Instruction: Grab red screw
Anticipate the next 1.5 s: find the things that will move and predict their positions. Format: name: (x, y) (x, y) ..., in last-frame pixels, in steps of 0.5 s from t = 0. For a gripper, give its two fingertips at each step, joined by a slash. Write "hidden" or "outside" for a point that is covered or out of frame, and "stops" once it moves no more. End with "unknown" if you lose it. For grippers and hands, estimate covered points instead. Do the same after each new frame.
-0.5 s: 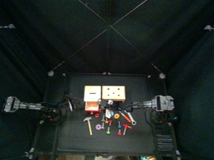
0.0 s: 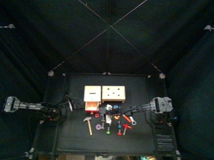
right gripper: (101, 116)/(101, 110) (99, 118)/(98, 112) (98, 118)/(96, 112) (97, 118)/(95, 113)

